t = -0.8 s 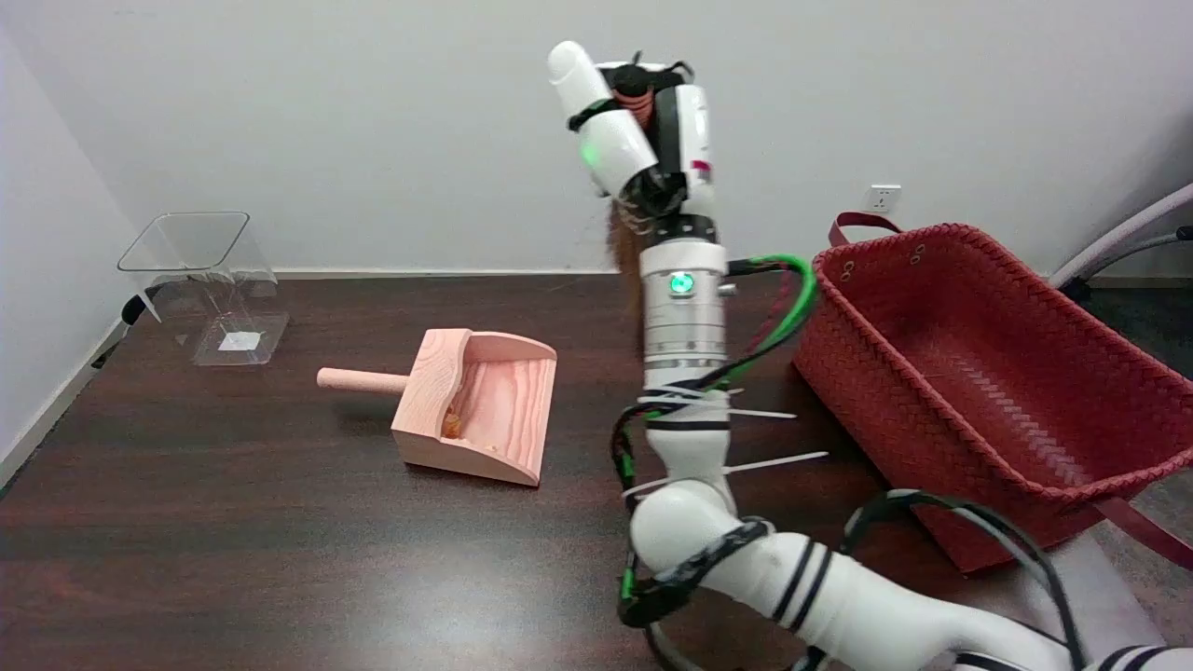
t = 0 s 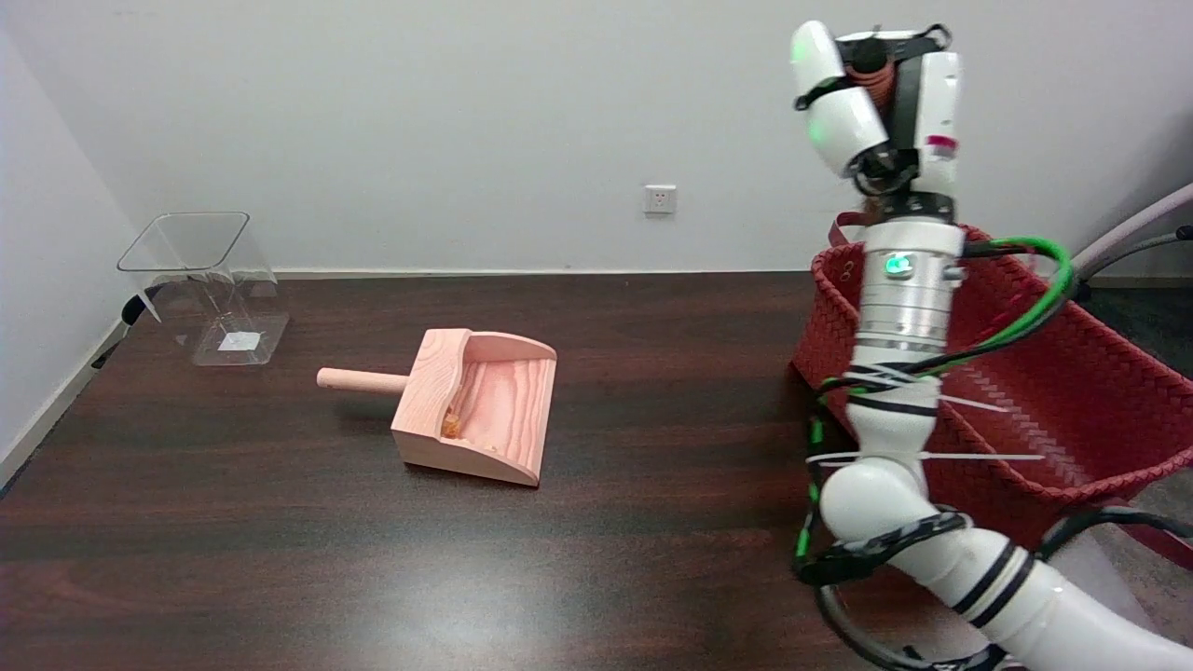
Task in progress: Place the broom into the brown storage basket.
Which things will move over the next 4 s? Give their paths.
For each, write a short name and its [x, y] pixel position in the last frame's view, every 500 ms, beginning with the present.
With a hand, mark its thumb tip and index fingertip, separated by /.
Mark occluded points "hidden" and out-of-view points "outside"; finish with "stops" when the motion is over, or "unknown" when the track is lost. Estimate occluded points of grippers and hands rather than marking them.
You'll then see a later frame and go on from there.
brown hand broom: [871, 183] [918, 204] [934, 240] [922, 280] [907, 310] [898, 339] [898, 349] [899, 354] [900, 360]
right robot hand: [811, 32]/[850, 45] [867, 61]/[903, 73] [887, 105]/[921, 116] [870, 151]/[902, 161] [845, 185]/[877, 192] [833, 201]/[862, 201] [872, 205]/[917, 177] [922, 208]/[990, 147] [973, 211]/[1062, 117]

